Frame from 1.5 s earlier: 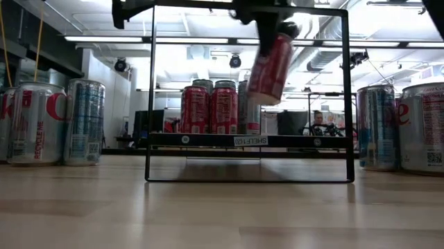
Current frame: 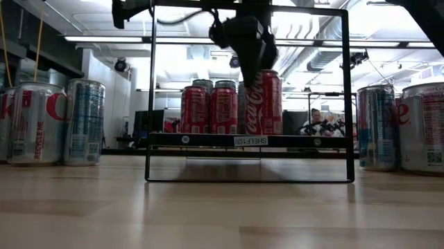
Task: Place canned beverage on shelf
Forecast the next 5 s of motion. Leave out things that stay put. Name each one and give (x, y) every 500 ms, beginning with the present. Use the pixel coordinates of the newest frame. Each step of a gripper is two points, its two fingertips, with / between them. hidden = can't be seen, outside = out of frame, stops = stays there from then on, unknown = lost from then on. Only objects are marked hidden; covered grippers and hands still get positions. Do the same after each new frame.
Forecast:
red Coca-Cola can: (264, 105) (265, 105) (266, 105) (266, 106) (266, 107) (262, 110) (258, 111) (255, 111) stops
robot's right gripper: (249, 86)/(260, 90) (251, 45)/(240, 56) (275, 74)/(250, 80) (285, 90)/(261, 95) (273, 93)/(268, 97) (265, 98)/(268, 101) (261, 95)/(262, 99) (250, 71)/(252, 77) (265, 37)/(270, 45) (258, 81)/(259, 82) (259, 96)/(259, 96)

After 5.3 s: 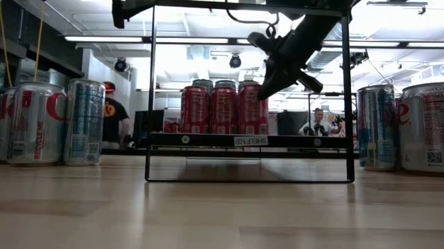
robot's left gripper: (160, 1)/outside (160, 1)/outside (160, 1)/outside (160, 1)/outside outside outside outside outside outside (157, 1)/outside (150, 15)/outside
robot's right gripper: (260, 99)/(260, 99) (256, 97)/(256, 97) (255, 93)/(255, 93) (264, 19)/(264, 19) (264, 11)/(264, 11) stops

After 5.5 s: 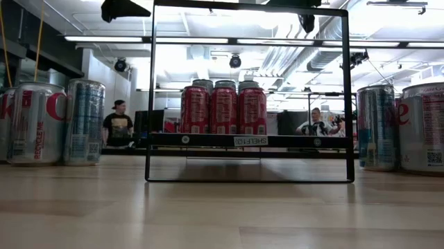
robot's left gripper: (151, 14)/outside (151, 14)/outside (151, 14)/outside (151, 14)/outside (154, 24)/(161, 3) stops

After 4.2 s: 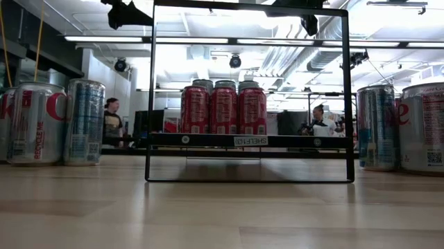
slim silver and blue can: (85, 122) (85, 122) (85, 122) (85, 122) (85, 122) (85, 122) (107, 111) (145, 91) (183, 72) (194, 75) (198, 85)
robot's left gripper: (157, 24)/(162, 2) (157, 24)/(162, 2) (156, 27)/(161, 3) (103, 75)/(114, 61) (101, 89)/(93, 83) (98, 103)/(82, 103) (95, 104)/(85, 105) (138, 46)/(132, 40) (194, 46)/(192, 41) (193, 78)/(189, 75) (198, 78)/(194, 75)
robot's right gripper: (265, 16)/(265, 16) (265, 16)/(265, 16) (266, 18)/(266, 18) (266, 29)/(266, 29) (262, 41)/(262, 41) (262, 41)/(262, 41) (262, 41)/(262, 41) (265, 29)/(265, 29) (276, 28)/(276, 28) (278, 31)/(278, 31) (278, 31)/(278, 31)

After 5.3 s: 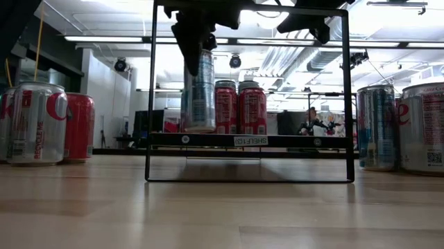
slim silver and blue can: (200, 91) (204, 91) (209, 91) (210, 91) (210, 91) (210, 94) (211, 96) stops
robot's left gripper: (200, 78)/(196, 74) (202, 78)/(199, 74) (207, 77)/(205, 74) (208, 77)/(206, 74) (209, 77)/(206, 74) (208, 87)/(203, 84) (200, 85)/(192, 81) (202, 23)/(206, 3) (182, 7)/outside (182, 0)/outside outside
robot's right gripper: (278, 31)/(278, 31) (278, 31)/(278, 31) (278, 31)/(278, 31) (278, 31)/(278, 31) (278, 31)/(278, 31) (279, 32)/(279, 32) (279, 32)/(279, 32) (277, 32)/(277, 32) (277, 28)/(277, 28) (273, 21)/(273, 21) (272, 20)/(272, 20)

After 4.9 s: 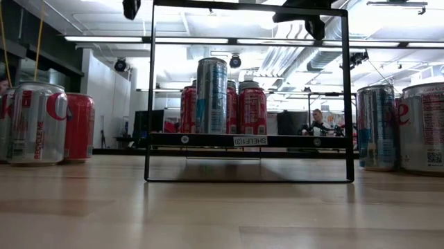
slim silver and blue can: (212, 99) (212, 99) (212, 99) (212, 99) (210, 100) (209, 100) (203, 103) stops
robot's right gripper: (272, 20)/(272, 20) (271, 17)/(271, 17) (265, 14)/(265, 14) (243, 57)/(243, 57) (225, 82)/(225, 82) (219, 82)/(219, 82) (215, 79)/(215, 79) (218, 76)/(218, 76) (217, 78)/(217, 78) (213, 84)/(213, 84) (208, 100)/(208, 100)

